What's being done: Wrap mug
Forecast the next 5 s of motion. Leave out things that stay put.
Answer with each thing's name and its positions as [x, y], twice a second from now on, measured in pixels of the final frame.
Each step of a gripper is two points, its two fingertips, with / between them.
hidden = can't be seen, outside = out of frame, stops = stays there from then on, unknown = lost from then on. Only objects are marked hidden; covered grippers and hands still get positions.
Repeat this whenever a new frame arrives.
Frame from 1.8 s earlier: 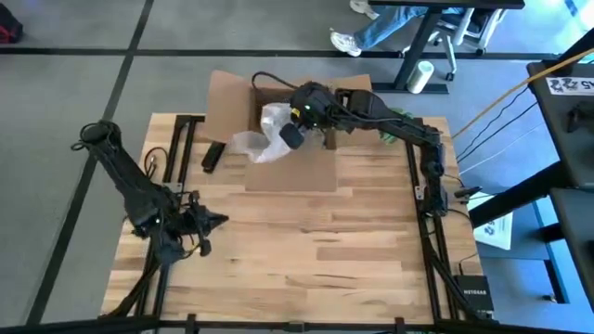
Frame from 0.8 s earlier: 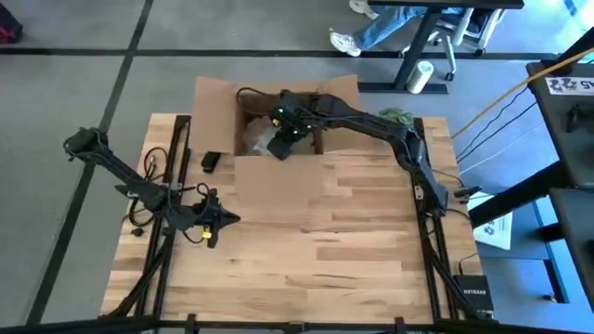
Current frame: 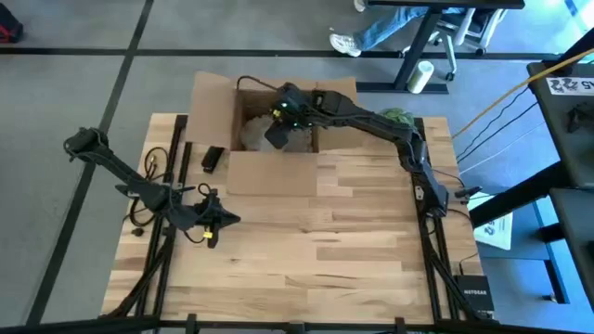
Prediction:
left gripper: [240, 220]/[240, 218] [240, 222]/[240, 220] [226, 208]/[226, 206] [218, 201]/[218, 199] [217, 200]/[217, 198] [218, 195]/[218, 193] [217, 186]/[217, 184] [211, 176]/[211, 174] [206, 166]/[205, 164] [207, 165]/[207, 163] [220, 177]/[219, 176]
right gripper: [271, 126]/[277, 114] [282, 124]/[285, 119] [281, 160]/[283, 157] [290, 211]/[290, 208] [307, 225]/[307, 223] [325, 203]/[325, 201] [342, 180]/[342, 178] [354, 177]/[354, 175] [367, 174]/[367, 172] [374, 171]/[374, 169] [374, 170]/[374, 168]

